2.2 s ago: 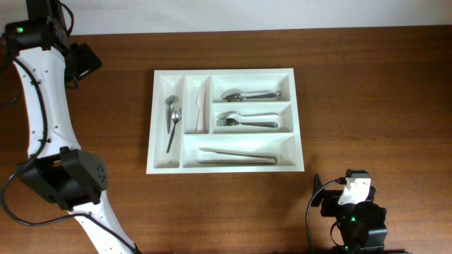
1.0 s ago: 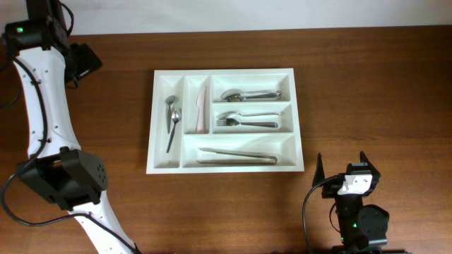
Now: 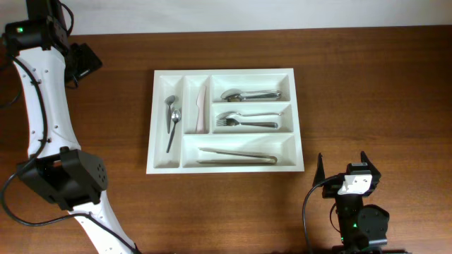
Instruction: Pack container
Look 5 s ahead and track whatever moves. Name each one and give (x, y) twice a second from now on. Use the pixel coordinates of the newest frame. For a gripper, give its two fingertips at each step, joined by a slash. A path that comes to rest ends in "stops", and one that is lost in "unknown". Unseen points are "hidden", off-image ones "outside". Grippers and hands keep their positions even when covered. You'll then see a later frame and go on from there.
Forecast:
robot's left gripper: (58, 90)/(90, 70) (58, 90)/(90, 70) (58, 81)/(90, 59) (34, 65)/(68, 36) (57, 126)/(90, 100) (67, 156)/(100, 131) (73, 158)/(107, 137) (84, 169)/(118, 152) (94, 169)/(130, 156) (105, 166)/(142, 159) (107, 164)/(146, 160)

